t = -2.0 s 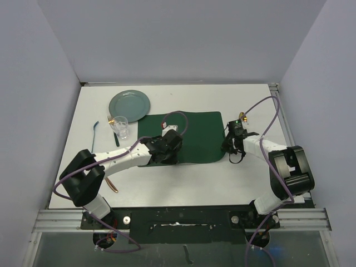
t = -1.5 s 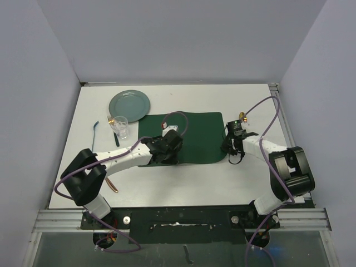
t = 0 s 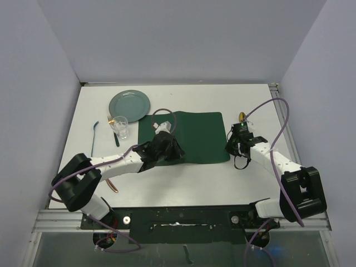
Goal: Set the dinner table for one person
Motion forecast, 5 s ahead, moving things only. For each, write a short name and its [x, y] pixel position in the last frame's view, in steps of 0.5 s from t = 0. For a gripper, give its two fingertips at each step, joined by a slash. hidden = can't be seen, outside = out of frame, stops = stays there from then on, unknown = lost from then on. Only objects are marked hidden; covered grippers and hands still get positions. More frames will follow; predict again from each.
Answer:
robot's left gripper: [181, 153]/[184, 152] [179, 150]/[181, 149] [185, 150]/[187, 149] [179, 146]/[181, 145] [173, 142]/[176, 141] stops
robot's right gripper: [226, 150]/[227, 151] [224, 152]/[225, 152] [226, 150]/[227, 150] [227, 152]/[230, 153] [233, 145]/[241, 151] [235, 147]/[236, 147] [235, 149]/[239, 152] [237, 147]/[243, 152] [229, 140]/[233, 144] [226, 145]/[227, 146] [229, 150]/[230, 151]

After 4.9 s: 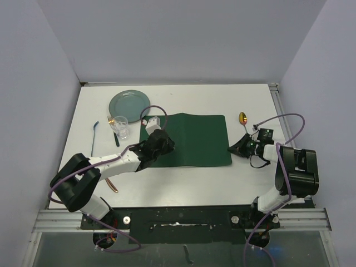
robot's left gripper: [171, 143]/[173, 142] [171, 143]/[173, 142] [162, 115]/[168, 113] [129, 81]/[138, 77] [107, 87]/[115, 84] [93, 107]/[97, 101] [96, 99]/[96, 92] [104, 110]/[105, 103] [113, 110]/[115, 104] [116, 109]/[116, 108] [117, 109]/[117, 108]
robot's right gripper: [229, 150]/[230, 151] [226, 145]/[232, 151] [231, 132]/[240, 137] [204, 131]/[213, 135] [192, 127]/[202, 130] [192, 125]/[202, 128] [189, 126]/[199, 128] [189, 125]/[199, 127] [191, 125]/[201, 128] [194, 124]/[204, 127] [196, 124]/[206, 127]

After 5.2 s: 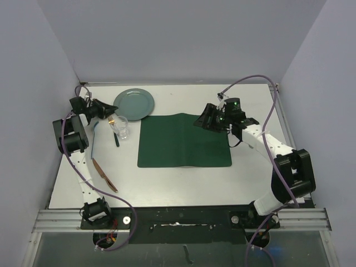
teal round plate: [134, 104] [135, 104] [141, 104] [146, 105] [147, 105] [148, 106] [149, 105] [149, 104] [150, 101] [151, 98] [152, 94]
robot's left gripper: [117, 109]/[117, 108] [119, 108]/[119, 107] [128, 106]/[129, 106] [130, 106]/[130, 106] [131, 106]/[131, 106] [133, 106]/[133, 105] [133, 105]/[133, 105] [133, 102]/[133, 101] [133, 99]/[133, 99] [132, 94]/[132, 94] [135, 88]/[135, 87]
robot's right gripper: [194, 124]/[203, 127] [176, 116]/[182, 120] [165, 105]/[170, 109] [165, 109]/[170, 113] [164, 108]/[168, 111] [166, 109]/[166, 109] [166, 109]/[166, 109] [167, 108]/[167, 109] [167, 106]/[167, 107] [166, 102]/[167, 102] [168, 101]/[169, 102]

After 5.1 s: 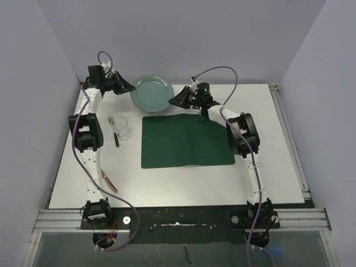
dark green placemat: [186, 140] [186, 140] [186, 140] [189, 143] [195, 149] [196, 151] stops
teal round plate: [152, 93] [159, 98] [165, 101] [172, 110] [182, 122] [181, 125] [181, 128] stops
robot's left gripper: [135, 88]/[136, 88] [142, 92]/[143, 92] [149, 93]/[150, 92] [158, 100]/[159, 100] [167, 110]/[168, 110] [165, 113]/[165, 113] [161, 121]/[162, 121] [162, 127]/[163, 126] stops
robot's right gripper: [169, 102]/[169, 102] [174, 109]/[175, 110] [179, 114]/[181, 115] [177, 114]/[178, 114] [173, 99]/[173, 99] [182, 110]/[183, 111] [190, 122]/[190, 122] [194, 126]/[198, 127] [201, 131]/[207, 133] [199, 131]/[203, 133] [196, 128]/[198, 129]

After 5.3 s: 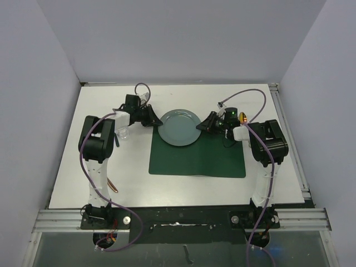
teal round plate: [180, 127] [180, 125] [181, 122] [181, 122] [181, 123] [181, 124] [182, 121] [186, 125] [191, 134] [195, 136] [197, 139]
gold fork with dark handle: [114, 131] hidden hidden hidden hidden hidden hidden hidden hidden hidden [103, 133]
robot's left gripper: [162, 125]/[162, 125] [163, 123]/[164, 122] [164, 120]/[164, 120] [166, 121]/[166, 120] [166, 119]/[166, 119] [165, 121]/[166, 121] [166, 118]/[167, 118] [171, 121]/[171, 121] [176, 131]/[177, 130] [180, 131]/[181, 131] [182, 135]/[183, 135]
robot's right gripper: [196, 128]/[198, 129] [196, 124]/[198, 125] [195, 122]/[196, 123] [190, 121]/[190, 122] [190, 121]/[190, 122] [189, 121]/[190, 122] [190, 118]/[192, 118] [195, 122]/[197, 123] [200, 132]/[203, 133] [203, 134]/[207, 135] [204, 139]/[210, 141]

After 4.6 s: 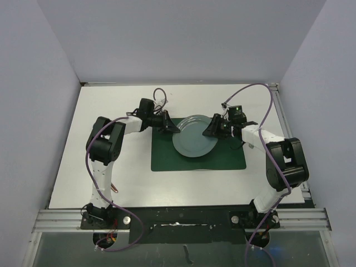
dark green placemat: [198, 144] [198, 144] [199, 143] [201, 144] [205, 145] [209, 146] stops
teal round plate: [195, 136] [197, 140] [198, 140] [200, 141] [204, 143] [208, 145] [211, 146] stops
gold spoon: [246, 130] [246, 130] [246, 130] [247, 130] [250, 130] [252, 131] hidden hidden hidden hidden [254, 131]
robot's left gripper: [180, 132]/[181, 131] [182, 135]/[183, 135] [183, 135]/[184, 135] [184, 135]/[185, 134] [189, 137]/[190, 136] [192, 138]/[193, 138] [196, 139]/[197, 139] [196, 140]/[198, 139] [195, 140]/[201, 137] [178, 132]/[187, 129] [172, 136]/[182, 134]
robot's right gripper: [203, 135]/[208, 136] [204, 140]/[210, 142] [204, 141]/[211, 143] [205, 141]/[214, 143] [208, 145]/[221, 147] [210, 147]/[228, 148] [216, 142]/[234, 143] [214, 133]/[232, 134] [214, 131]/[233, 132] [221, 133]/[239, 135] [227, 144]/[232, 144]

